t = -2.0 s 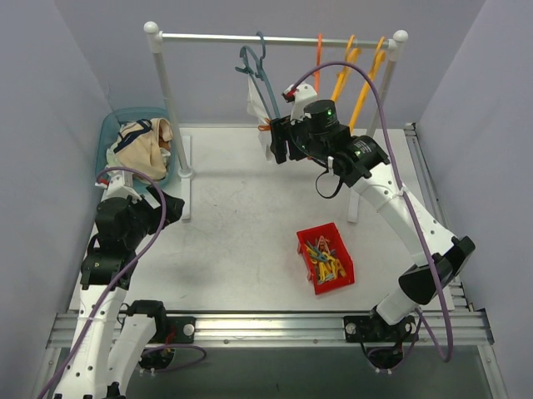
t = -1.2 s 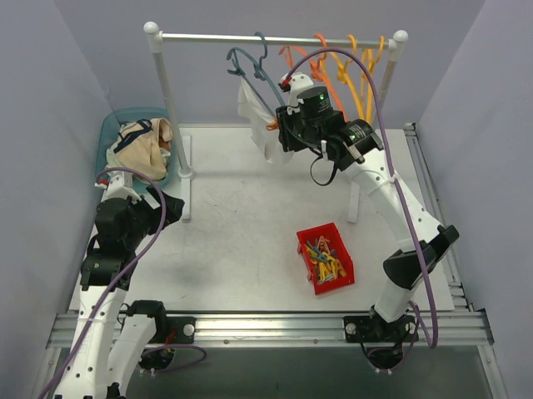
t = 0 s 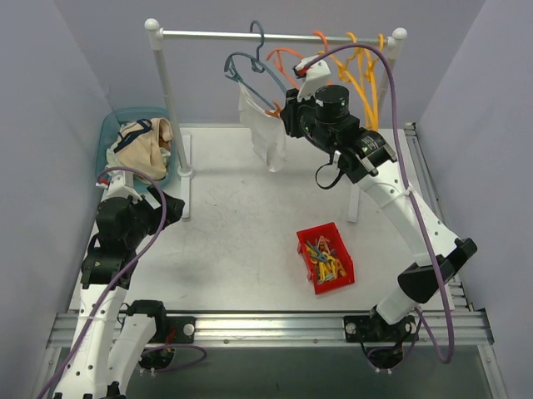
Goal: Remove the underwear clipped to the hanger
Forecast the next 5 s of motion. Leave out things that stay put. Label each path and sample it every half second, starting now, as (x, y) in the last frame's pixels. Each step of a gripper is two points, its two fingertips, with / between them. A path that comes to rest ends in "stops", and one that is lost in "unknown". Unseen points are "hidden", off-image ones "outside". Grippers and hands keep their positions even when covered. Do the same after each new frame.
blue-grey hanger: (259, 75) (267, 78) (267, 81) (272, 87) (275, 85) (277, 74) (270, 93) (265, 152) (254, 192) (243, 204) (240, 208)
white underwear: (263, 127) (273, 132) (273, 137) (275, 124) (271, 114) (272, 105) (268, 120) (265, 167) (255, 204) (245, 219) (242, 223)
orange clothespin: (274, 111) (281, 109) (282, 110) (279, 124) (280, 125) (283, 116) (280, 134) (277, 189) (268, 230) (259, 247) (256, 253)
teal clothespin: (232, 76) (238, 85) (240, 89) (248, 74) (252, 66) (252, 50) (245, 70) (242, 131) (233, 173) (223, 185) (221, 188)
orange-red hanger: (313, 79) (316, 83) (317, 89) (316, 94) (313, 95) (316, 95) (316, 95) (314, 96) stops
yellow hanger: (350, 90) (348, 90) (348, 91) (344, 94) (339, 94) (340, 94) (343, 95) (343, 96) (342, 96) (345, 96) (347, 95)
yellow hanger: (371, 93) (367, 93) (366, 93) (364, 93) (358, 92) (360, 91) (365, 93) (368, 96) (371, 96) (375, 95) (378, 93)
robot's left gripper: (159, 212)/(182, 201) (160, 212)/(182, 201) (159, 212)/(182, 201) (159, 212)/(182, 201) (159, 212)/(182, 202) (159, 212)/(182, 202) (159, 212)/(182, 202) (168, 212)/(190, 202) (199, 221)/(217, 212) (202, 209)/(220, 196) (207, 195)/(226, 181)
robot's right gripper: (282, 113)/(289, 111) (290, 105)/(296, 104) (288, 102)/(295, 101) (286, 138)/(292, 136) (286, 132)/(290, 131) (286, 124)/(291, 123) (285, 138)/(290, 137) (280, 192)/(284, 190) (272, 239)/(275, 237) (264, 252)/(268, 250) (263, 256)/(267, 254)

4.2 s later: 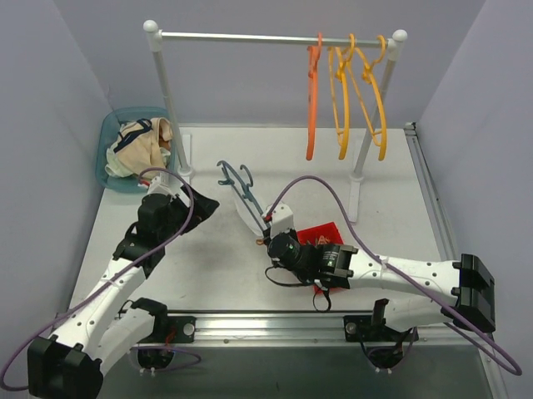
blue-grey hanger: (247, 199) (241, 207) (240, 209) (244, 208) (248, 205) (249, 204) (249, 201) (252, 198) (253, 195) stops
white underwear: (249, 214) (242, 222) (242, 224) (240, 225) (239, 228) (237, 241) stops
orange clothespin: (262, 242) (257, 251) (256, 254) hidden hidden hidden hidden hidden hidden (257, 238) (258, 237)
teal clothespin: (226, 181) (222, 188) (220, 188) (218, 193) (215, 199) (220, 223) hidden hidden hidden hidden hidden
orange-red hanger: (313, 96) (313, 96) (311, 96) (314, 96) (317, 95) (315, 93) (317, 92) stops
robot's left gripper: (199, 215)/(217, 203) (204, 202)/(223, 189) (208, 193)/(226, 180) (218, 184)/(218, 184) (205, 190)/(212, 185) (227, 223)/(245, 214) (250, 234)/(269, 225) (263, 233)/(270, 230) (262, 230)/(262, 230) (246, 227)/(260, 221) (250, 234)/(263, 228)
robot's right gripper: (269, 245)/(273, 243) (264, 253)/(268, 251) (263, 256)/(267, 254) (262, 257)/(266, 255) (268, 251)/(272, 249) (270, 246)/(274, 244) (267, 245)/(271, 243) (270, 242)/(274, 240) stops

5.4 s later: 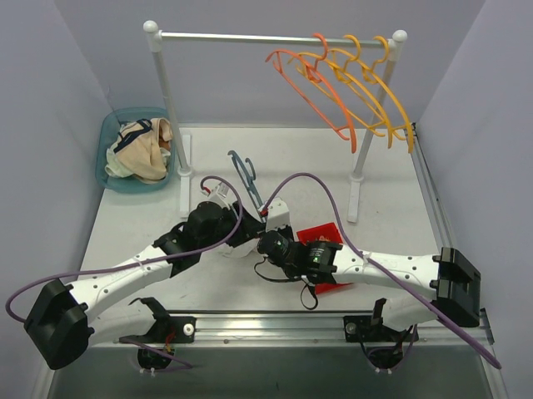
blue-grey hanger: (253, 190) (256, 190) (256, 190) (256, 183) (257, 183) (257, 182) (267, 176) (259, 180) (268, 193) (278, 126) (287, 85)
white underwear: (239, 240) (240, 239) (241, 237) (246, 238) (252, 240) (254, 241) (255, 237) (249, 235) (240, 228) stops
orange clothespin: (260, 233) (259, 230) (242, 217) hidden (232, 251) (233, 252) hidden (225, 246) stops
robot's left gripper: (259, 232)/(268, 227) (258, 227)/(258, 227) (230, 217)/(240, 213) (237, 235)/(256, 233) (258, 226)/(273, 236) (266, 233)/(266, 233) (249, 228)/(249, 228) (236, 214)/(236, 214) (216, 212)/(216, 212) (227, 219)/(227, 219) (234, 220)/(234, 220)
robot's right gripper: (268, 237)/(272, 236) (269, 236)/(273, 235) (271, 235)/(275, 233) (272, 226)/(276, 224) (271, 227)/(275, 226) (271, 225)/(275, 224) (280, 218)/(285, 217) (275, 223)/(279, 222) (284, 236)/(288, 235) (286, 166)/(290, 165) (294, 129)/(298, 128)

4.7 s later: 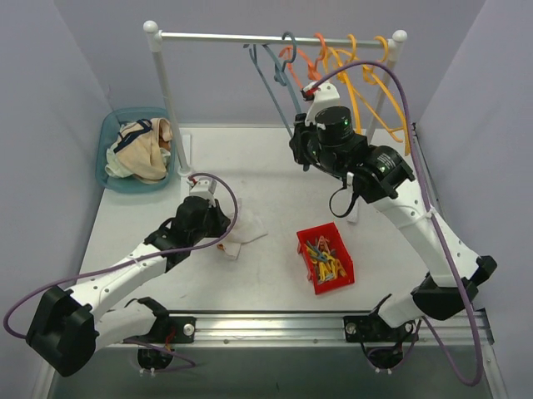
blue-grey hanger: (281, 91) (289, 82) (292, 86) (291, 89) (288, 93) (285, 94) (285, 89) (284, 85) (284, 87) (285, 91) (289, 93)
white underwear: (239, 229) (241, 229) (237, 208) (204, 183) (167, 160) (143, 148) (141, 151) stops
orange-red hanger: (318, 92) (319, 92) (320, 92) (317, 93) (314, 95) (311, 95) (310, 90) (308, 86) (310, 88) (310, 91) (313, 94)
yellow hanger: (347, 95) (348, 94) (348, 94) (348, 94) (347, 95) (345, 96) (342, 95) (340, 95) (337, 91) (335, 88) (339, 92)
yellow hanger: (376, 93) (376, 93) (375, 93) (372, 94) (370, 96) (369, 96) (367, 96) (365, 95) (363, 92) stops
robot's left gripper: (229, 220)/(229, 220) (236, 218)/(236, 218) (232, 188)/(232, 188) (176, 147)/(176, 147) (122, 115)/(122, 115) (125, 125)/(126, 124) (109, 151)/(128, 133) (115, 170)/(135, 152) (137, 199)/(159, 186) (143, 206)/(164, 193) (143, 208)/(165, 195)
robot's right gripper: (290, 144)/(295, 143) (296, 127)/(301, 126) (286, 149)/(313, 145) (291, 197)/(325, 187) (277, 258)/(307, 242) (260, 261)/(289, 246) (247, 240)/(276, 229) (222, 216)/(252, 210) (224, 216)/(247, 214) (230, 218)/(242, 217) (232, 220)/(239, 219)

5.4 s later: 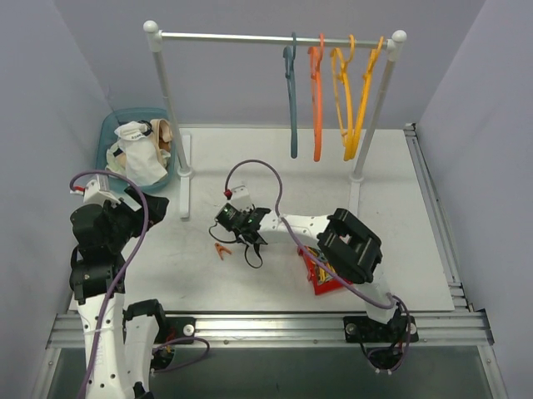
orange clothespin: (222, 249) (222, 249) (222, 249) (222, 249) hidden hidden (222, 251) hidden hidden hidden (320, 244)
yellow hanger: (366, 95) (374, 95) (378, 92) (377, 89) (377, 89) (378, 90) (379, 91) (378, 91) (377, 92) stops
robot's left gripper: (145, 211)/(166, 198) (146, 212)/(168, 200) (149, 216)/(171, 204) (150, 217)/(172, 205) (152, 217)/(173, 206) (152, 217)/(173, 206) (152, 217)/(173, 207) (153, 219)/(174, 208) (156, 218)/(176, 208) (159, 217)/(179, 206) (163, 215)/(182, 205)
robot's right gripper: (245, 233)/(253, 231) (266, 255)/(274, 251) (328, 250)/(337, 249) (306, 258)/(334, 252) (233, 269)/(251, 252) (208, 253)/(223, 241) (218, 254)/(228, 246) (240, 260)/(247, 255) (295, 256)/(304, 253) (327, 242)/(336, 241) (311, 239)/(344, 235)

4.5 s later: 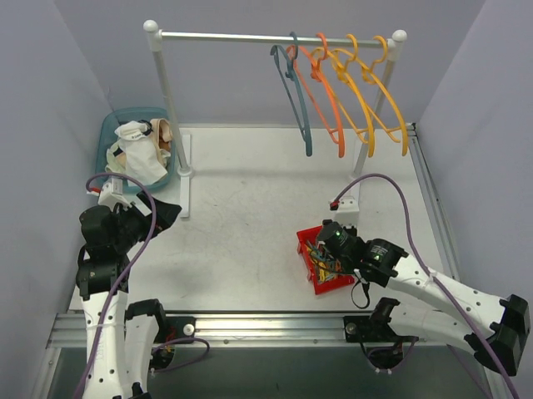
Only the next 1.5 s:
robot's left gripper: (160, 217)/(179, 206) (163, 214)/(182, 205) (173, 210)/(190, 204) (184, 207)/(199, 207)
robot's right gripper: (327, 241)/(336, 241) (312, 238)/(344, 235) (330, 252)/(356, 243) (341, 261)/(362, 247)

